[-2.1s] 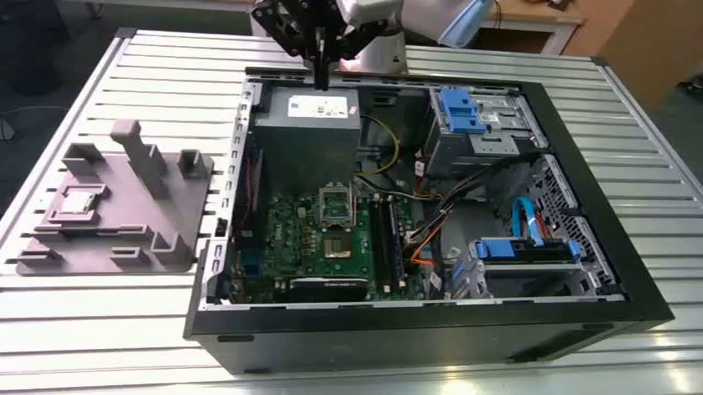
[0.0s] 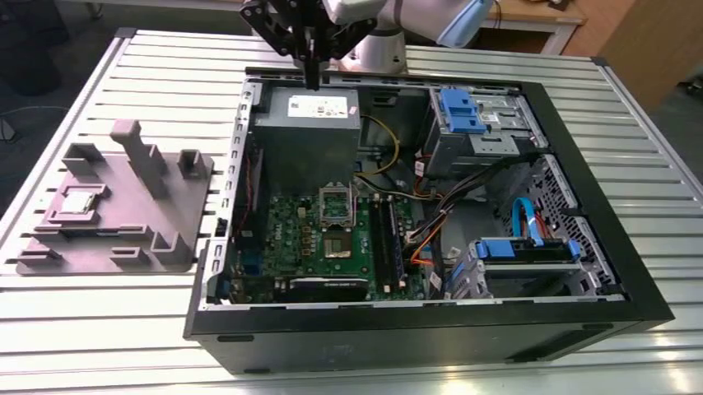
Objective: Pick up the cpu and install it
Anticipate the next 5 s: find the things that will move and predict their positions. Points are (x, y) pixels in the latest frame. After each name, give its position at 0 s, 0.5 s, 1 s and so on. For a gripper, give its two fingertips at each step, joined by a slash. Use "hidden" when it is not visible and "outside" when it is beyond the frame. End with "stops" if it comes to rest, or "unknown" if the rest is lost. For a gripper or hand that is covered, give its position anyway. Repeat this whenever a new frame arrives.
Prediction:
gripper: (317, 90)/(313, 90) (309, 90)/(305, 90) (300, 90)/(296, 90) (294, 90)/(290, 90) (291, 90)/(288, 90) (290, 90)/(286, 90) (289, 90)/(285, 90) (287, 90)/(283, 90) (285, 90)/(281, 90) (282, 90)/(278, 90) (277, 90)/(273, 90)

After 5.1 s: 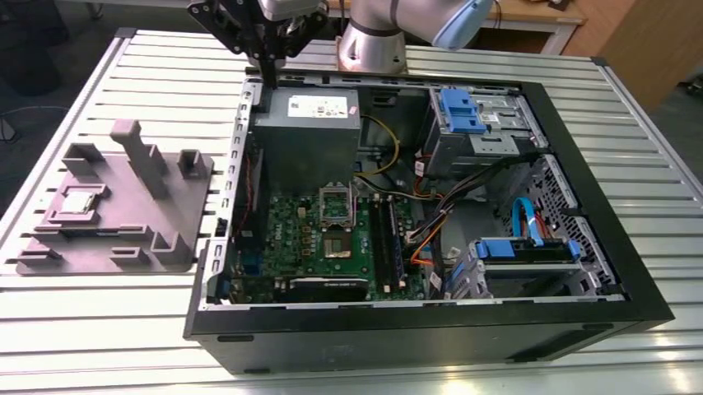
gripper: (276, 90)/(272, 90) (270, 90)/(266, 90) (264, 90)/(260, 90) (258, 90)/(255, 89) (255, 90)/(251, 89) (251, 90)/(248, 89) (251, 90)/(247, 89) (250, 90)/(246, 89) (244, 89)/(240, 89) (235, 89)/(231, 89) (225, 89)/(221, 89)

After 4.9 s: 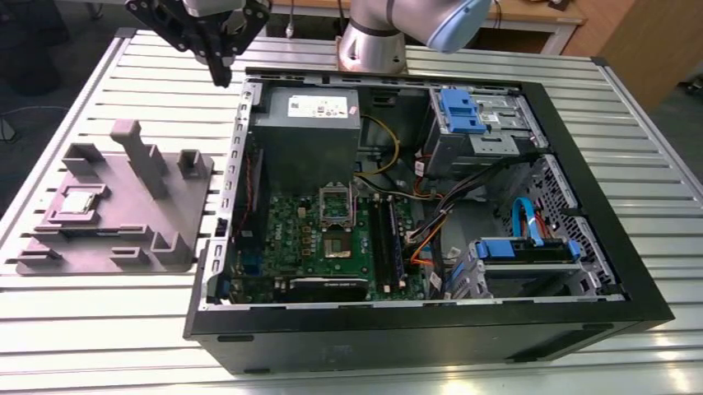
gripper: (227, 89)/(223, 89) (217, 89)/(213, 89) (206, 89)/(203, 89) (196, 89)/(192, 89) (186, 89)/(182, 89) (171, 89)/(167, 89) (153, 90)/(149, 90) (136, 90)/(132, 90) (122, 92)/(118, 92) (108, 95)/(104, 95) (98, 100)/(94, 100)

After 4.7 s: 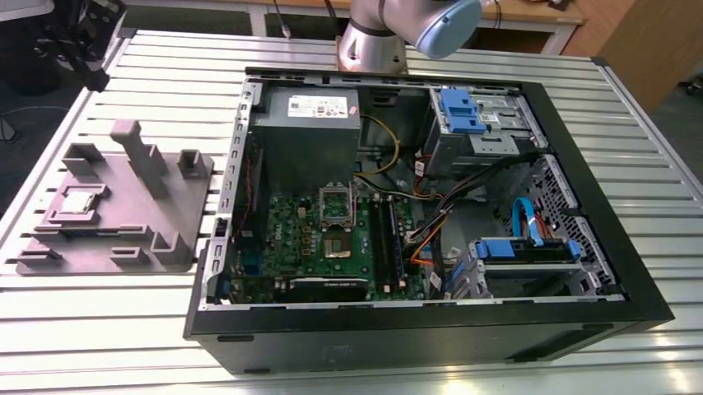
gripper: (104, 97)/(100, 97) (94, 103)/(90, 103) (86, 109)/(83, 109) (80, 115)/(76, 115) (75, 122)/(71, 121) (70, 127)/(66, 127) (67, 132)/(63, 132) (64, 136)/(60, 136) (62, 140)/(58, 140) stops

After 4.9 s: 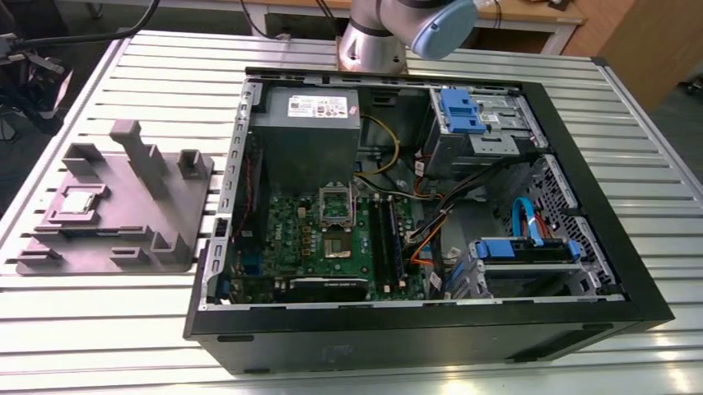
gripper: (62, 141)/(58, 141) (62, 145)/(59, 145) (64, 154)/(60, 154) (66, 162)/(63, 161) (68, 167)/(65, 167) (69, 173)/(66, 173) (70, 178)/(67, 178) (70, 183)/(67, 182) (71, 187)/(67, 187) (72, 192)/(69, 192) (74, 197)/(71, 197)

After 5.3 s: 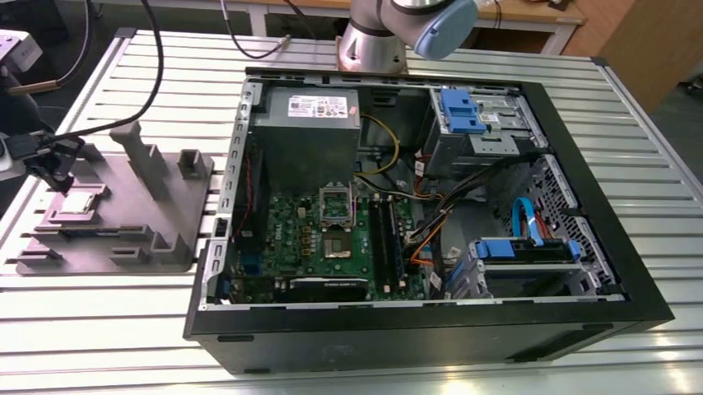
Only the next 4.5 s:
gripper: (74, 198)/(71, 197) (75, 199)/(72, 199) (75, 199)/(72, 199) (75, 199)/(72, 199) (79, 200)/(69, 199) (85, 200)/(63, 198) (87, 200)/(60, 198) (88, 199)/(58, 198) stops

